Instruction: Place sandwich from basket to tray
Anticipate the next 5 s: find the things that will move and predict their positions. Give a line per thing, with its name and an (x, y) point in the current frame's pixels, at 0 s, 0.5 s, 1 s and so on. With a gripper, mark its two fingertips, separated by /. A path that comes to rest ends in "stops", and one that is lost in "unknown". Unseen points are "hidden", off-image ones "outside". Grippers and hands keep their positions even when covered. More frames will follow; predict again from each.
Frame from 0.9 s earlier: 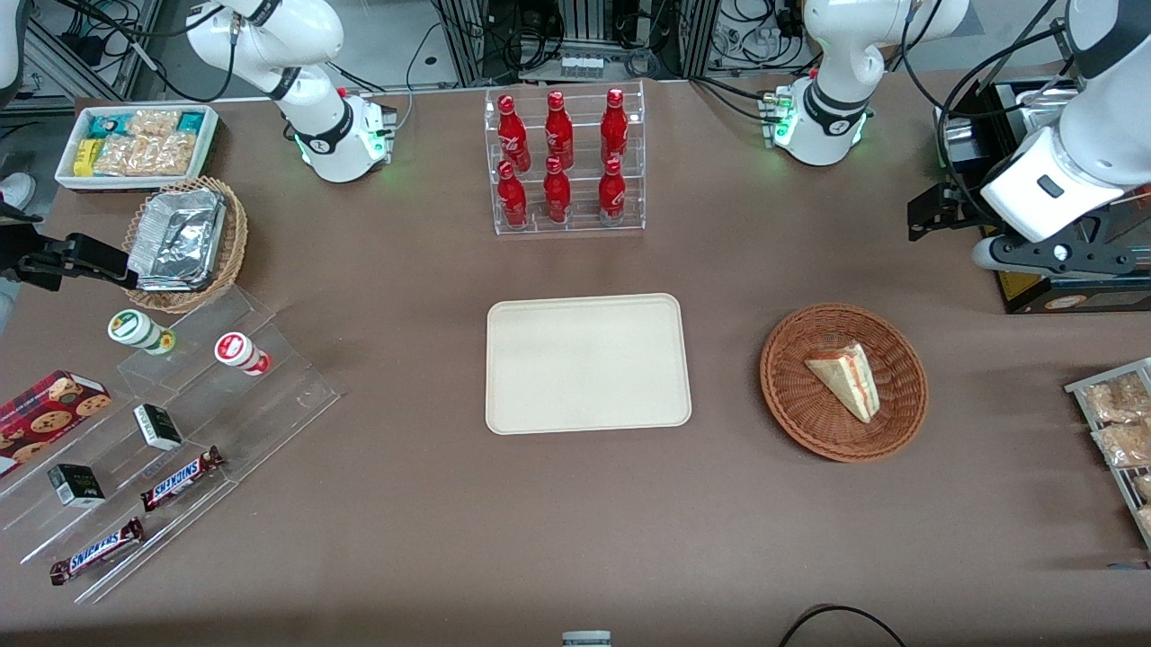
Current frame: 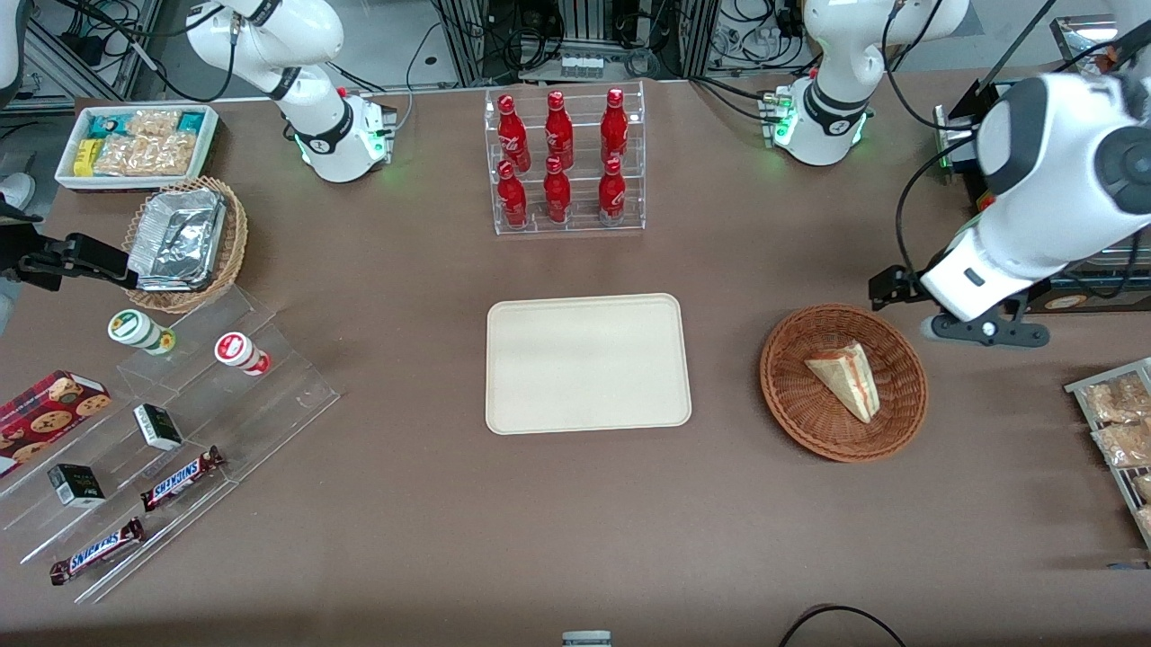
triangular sandwich: (847, 379) (847, 379) (847, 379) (847, 380) (847, 381) (849, 383) (835, 384) (762, 385) (651, 379) (591, 364) (588, 365)
gripper: (876, 307)/(938, 313) (850, 334)/(906, 336) (853, 363)/(892, 336) (847, 372)/(878, 338) (834, 376)/(865, 342) (835, 375)/(851, 357) (848, 368)/(857, 361) (757, 364)/(766, 360) (647, 358)/(657, 355) (580, 342)/(589, 340) (582, 345)/(590, 342)

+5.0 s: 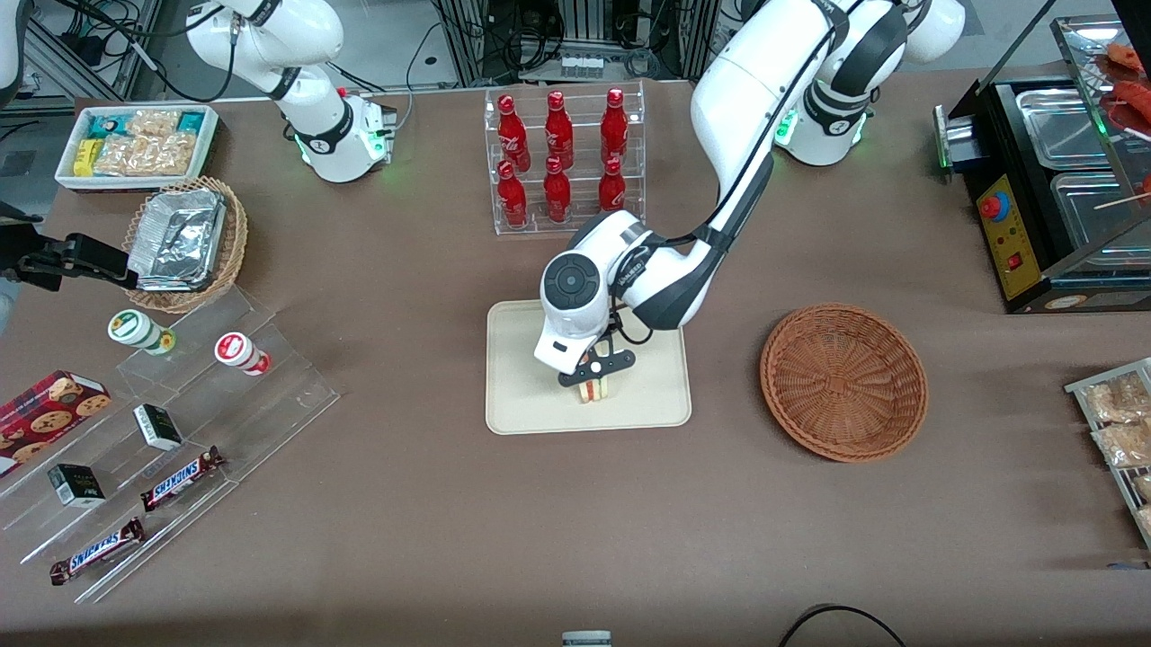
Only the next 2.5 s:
gripper: (582, 345)/(590, 342) (580, 349)/(597, 343) (559, 351)/(606, 333) (620, 358)/(673, 339) (741, 366)/(801, 358) (870, 333)/(936, 336)

